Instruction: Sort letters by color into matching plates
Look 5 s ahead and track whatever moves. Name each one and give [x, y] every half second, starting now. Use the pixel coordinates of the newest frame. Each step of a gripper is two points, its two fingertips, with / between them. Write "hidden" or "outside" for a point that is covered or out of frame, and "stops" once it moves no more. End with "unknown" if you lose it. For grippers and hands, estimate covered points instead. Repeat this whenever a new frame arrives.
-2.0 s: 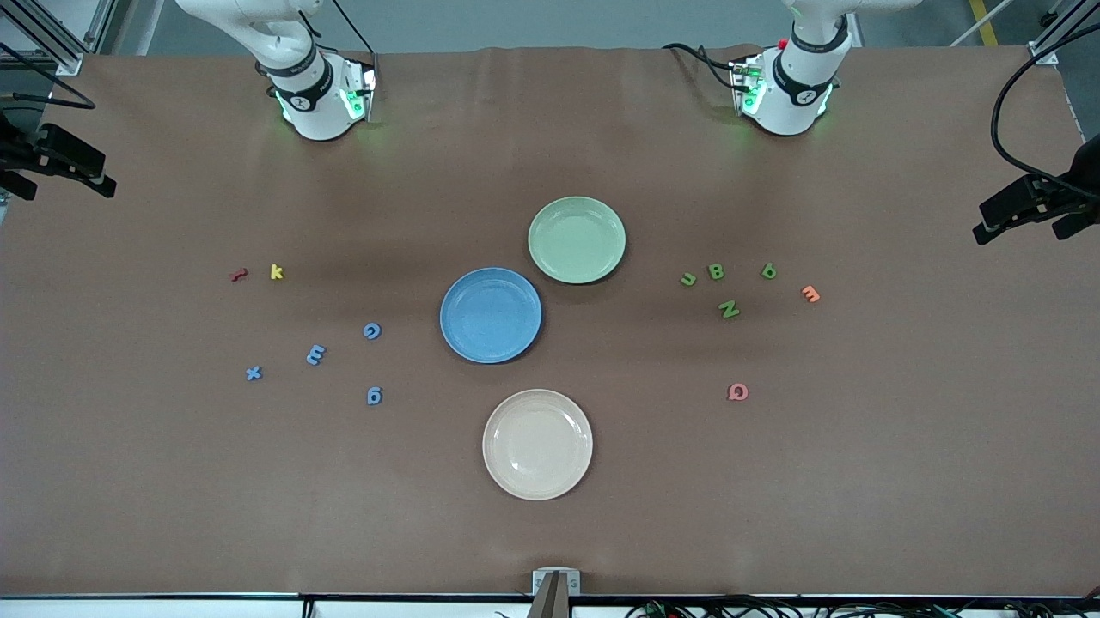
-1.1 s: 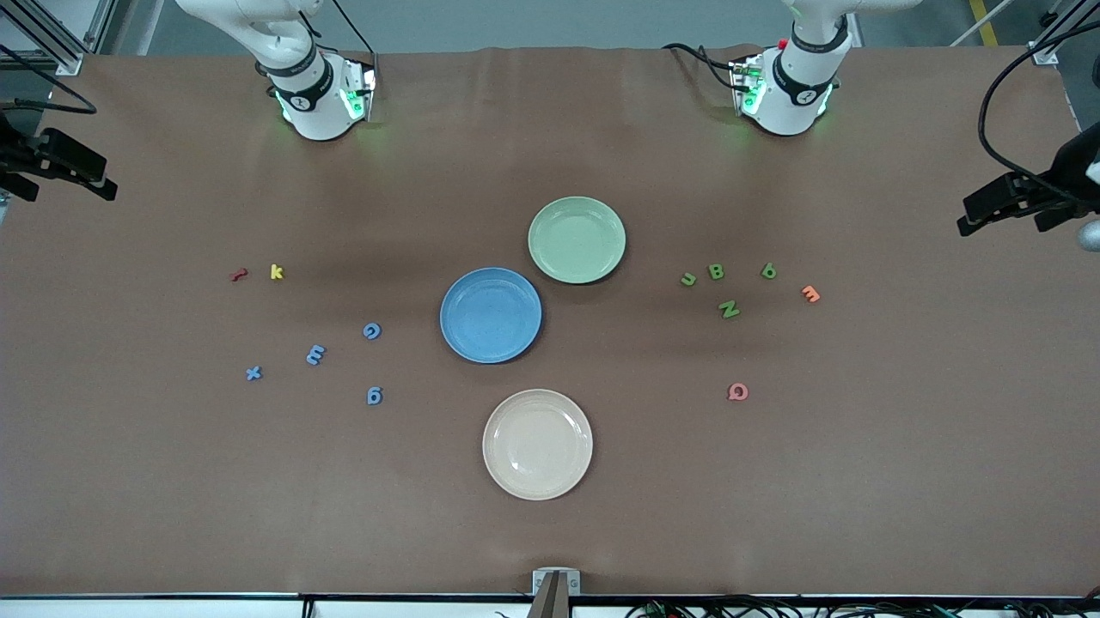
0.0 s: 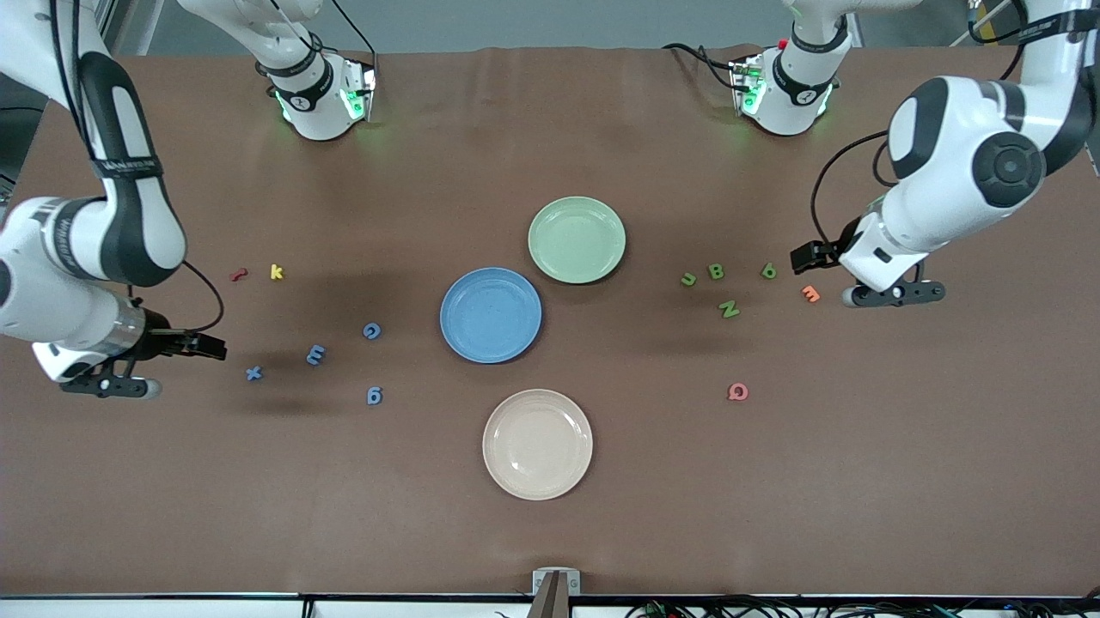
blue letter x: [253, 373] [253, 373] [253, 373] [253, 373] [253, 373] [315, 353] [391, 330] [454, 313] [484, 311] [479, 326] [478, 326]
robot's left gripper: [796, 271]/[849, 268] [767, 276]/[814, 273] [758, 270]/[802, 268] [750, 272]/[790, 271] [750, 272]/[785, 272] [756, 276]/[785, 276] [761, 277]/[776, 278] [764, 282]/[778, 282] [736, 263]/[751, 263] [656, 249]/[671, 246] [591, 227]/[605, 224]
robot's right gripper: [172, 351]/[221, 355] [207, 366]/[251, 369] [226, 370]/[264, 373] [238, 370]/[268, 372] [243, 372]/[262, 374] [249, 371]/[262, 372] [330, 340]/[342, 345] [458, 298]/[468, 305] [475, 306]/[485, 314] [468, 317]/[485, 332] [422, 327]/[461, 349]

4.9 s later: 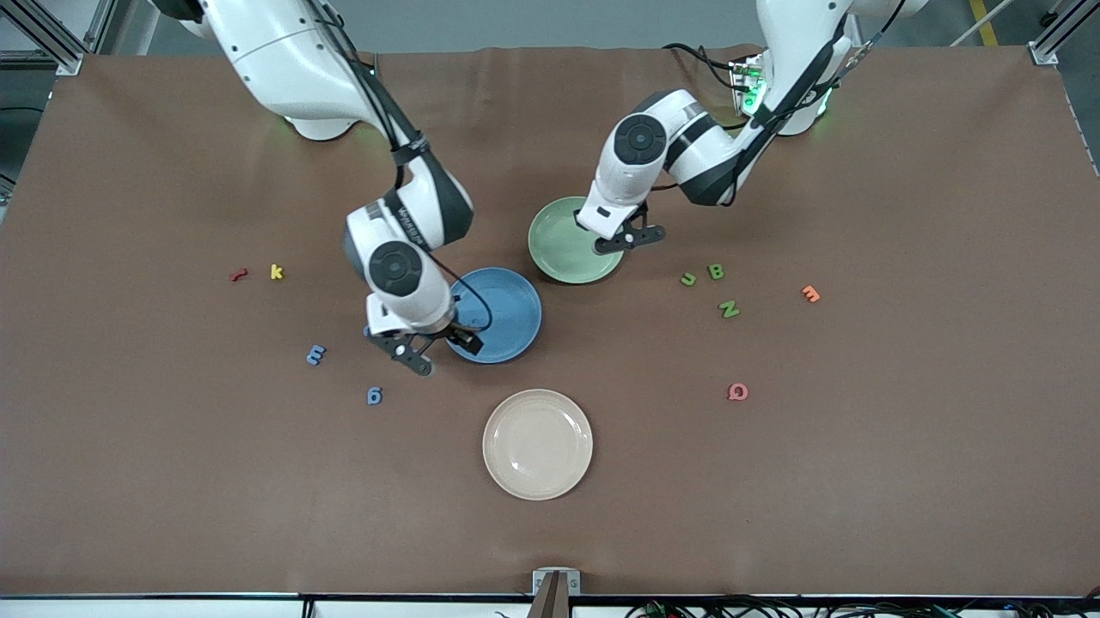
blue capital letter G: hidden hidden hidden [371, 330] [371, 330] [393, 326] [430, 315] [471, 302] [463, 308] stops
robot's left gripper: [596, 230]/[609, 227] [574, 217]/[588, 215] [568, 223]/[590, 219] [581, 253]/[622, 243] [658, 284]/[702, 272] [704, 310]/[745, 292] [719, 313]/[758, 298] [707, 308]/[746, 296] [709, 313]/[746, 302] [708, 313]/[744, 304] [715, 315]/[736, 310]
robot's right gripper: [432, 322]/[469, 346] [356, 338]/[399, 350] [347, 329]/[388, 338] [357, 329]/[386, 336] [363, 331]/[383, 336] [371, 327]/[387, 331] [423, 312]/[438, 320] [455, 287]/[478, 301] [447, 286]/[486, 310] [411, 316]/[453, 336] [397, 358]/[441, 367]

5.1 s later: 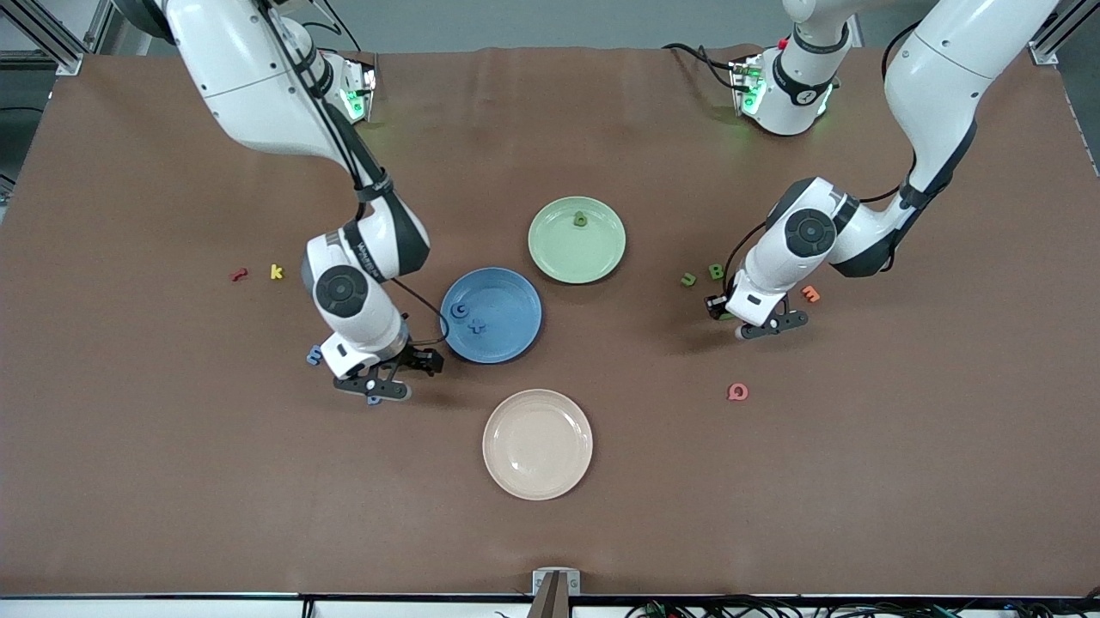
blue lowercase letter g: [373, 395] [373, 395] [373, 395] [373, 395] hidden hidden hidden [516, 313] stops
green letter N: [729, 309] hidden hidden hidden hidden hidden hidden [600, 239] stops
robot's left gripper: [717, 316]/[733, 312] [721, 319]/[736, 315] [695, 306]/[710, 301] [632, 269]/[647, 264] [597, 242]/[611, 237] [589, 237]/[609, 230] [587, 250]/[627, 235] [623, 279]/[664, 265] [652, 288]/[693, 276] [661, 281]/[698, 270] [671, 283]/[706, 274]
robot's right gripper: [386, 366]/[430, 372] [347, 388]/[386, 391] [356, 396]/[390, 397] [360, 398]/[392, 399] [369, 399]/[382, 399] [391, 375]/[404, 378] [497, 316]/[509, 321] [505, 312]/[516, 318] [495, 316]/[519, 329] [417, 347]/[458, 361] [330, 359]/[362, 372]

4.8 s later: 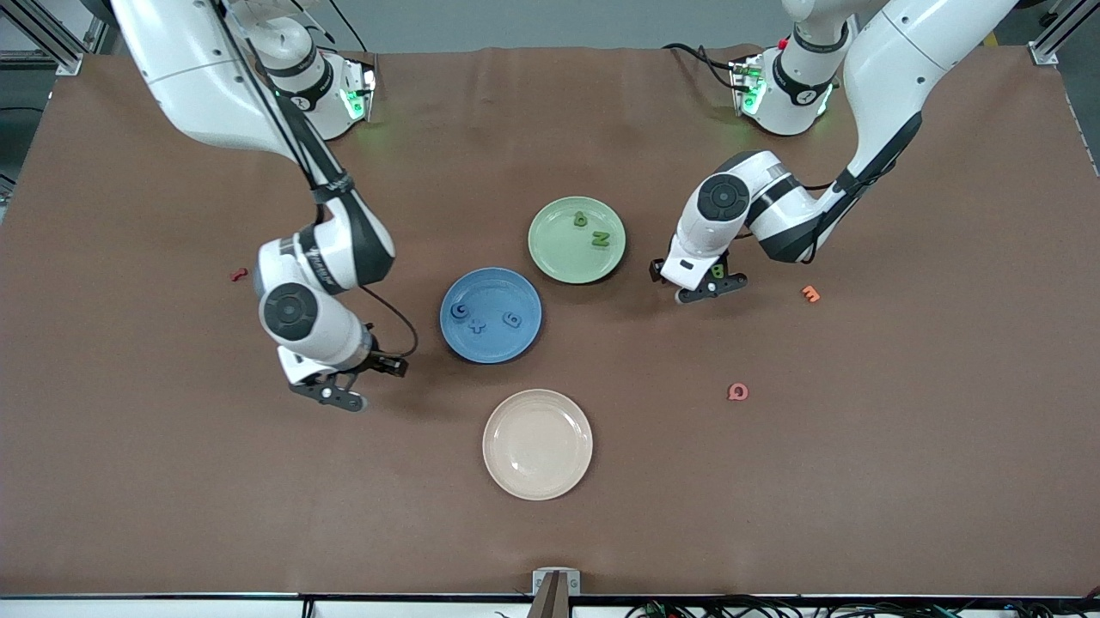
blue letter E: hidden [314, 355] [314, 355] [314, 355] [314, 355] [317, 353] [354, 334] [454, 301] [492, 298] [497, 304] [495, 307]
robot's left gripper: [665, 280]/[700, 270] [670, 283]/[704, 274] [672, 280]/[702, 272] [678, 282]/[704, 275] [679, 282]/[699, 278] [683, 286]/[697, 283] [656, 274]/[670, 269] [593, 240]/[607, 235] [566, 238]/[580, 233] [553, 248]/[567, 243] [542, 252]/[570, 241]
robot's right gripper: [364, 360]/[398, 371] [302, 359]/[329, 372] [298, 355]/[323, 368] [296, 351]/[323, 361] [301, 354]/[326, 363] [308, 356]/[319, 361] [333, 332]/[345, 338] [455, 293]/[465, 300] [483, 295]/[492, 302] [478, 290]/[504, 310] [433, 302]/[471, 324]

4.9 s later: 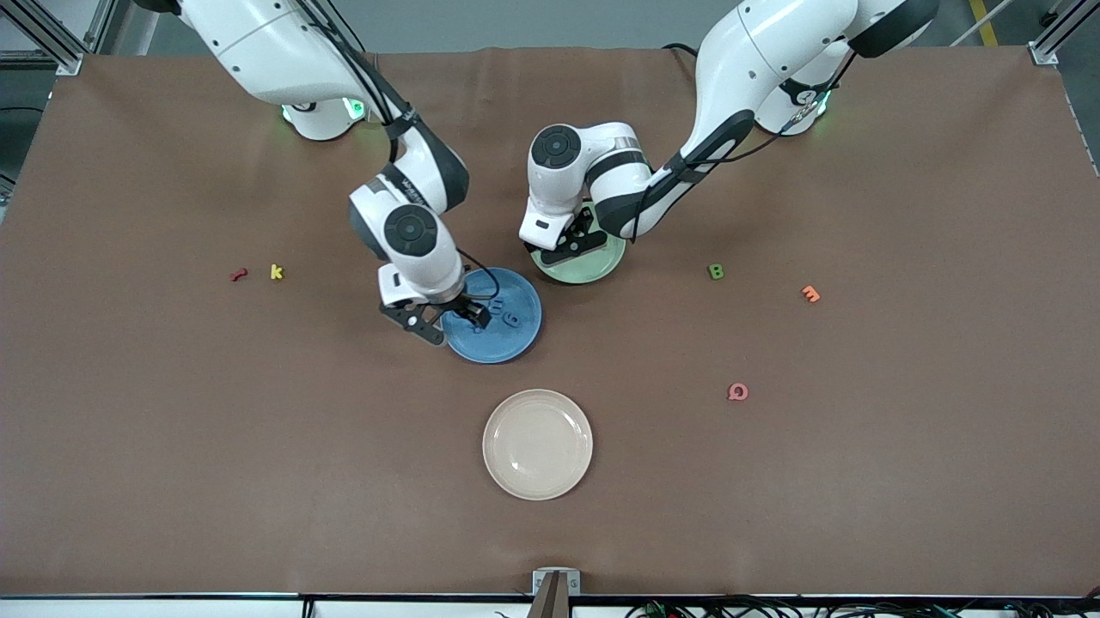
robot's left gripper: [543, 251]/[569, 241] [555, 270]/[593, 256] [603, 279]/[644, 267] [661, 285]/[699, 269] [685, 280]/[721, 266] [692, 276]/[729, 263] [702, 279]/[738, 266] [698, 277]/[731, 266] [703, 278]/[726, 271] [710, 280]/[721, 276] [684, 275]/[695, 271]
robot's right gripper: [442, 300]/[479, 322] [387, 306]/[430, 325] [357, 305]/[403, 321] [254, 298]/[309, 305] [154, 272]/[219, 271] [107, 243]/[173, 244] [75, 232]/[143, 236] [65, 233]/[135, 236] [55, 222]/[126, 224] [52, 197]/[124, 198] [44, 182]/[117, 182]

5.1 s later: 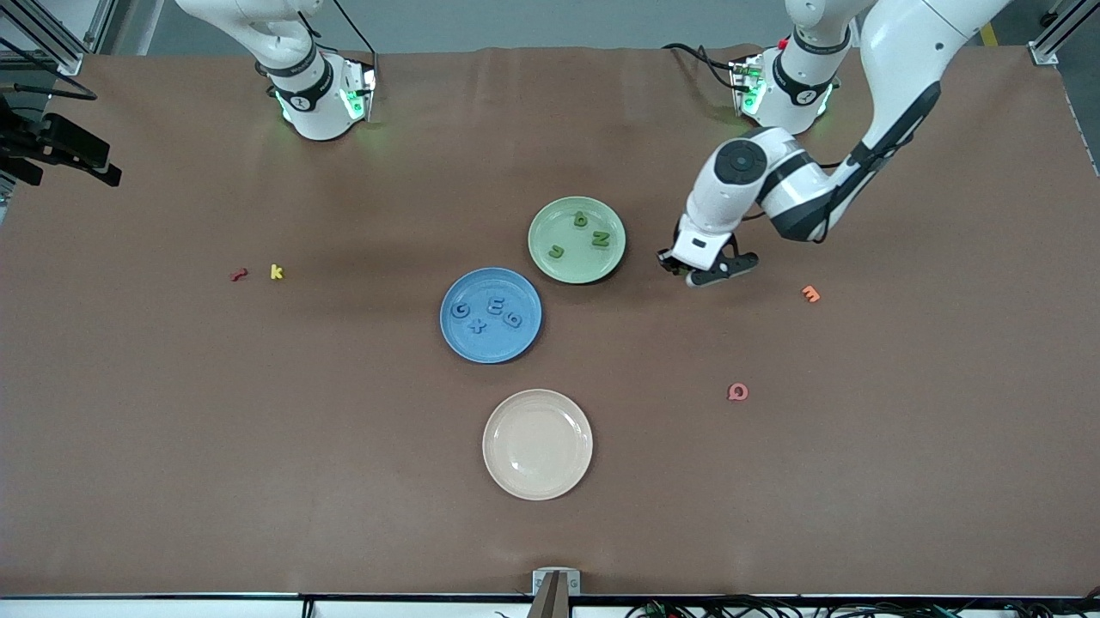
robot's left gripper: [676, 272]/[687, 268] [612, 235]/[624, 231] [574, 228]/[586, 223] [556, 228]/[567, 224] [549, 232]/[568, 224] [549, 255]/[586, 238] [614, 275]/[657, 258] [706, 285]/[755, 268] [810, 281]/[863, 266] [914, 258]/[969, 247] [979, 250]/[1040, 241]

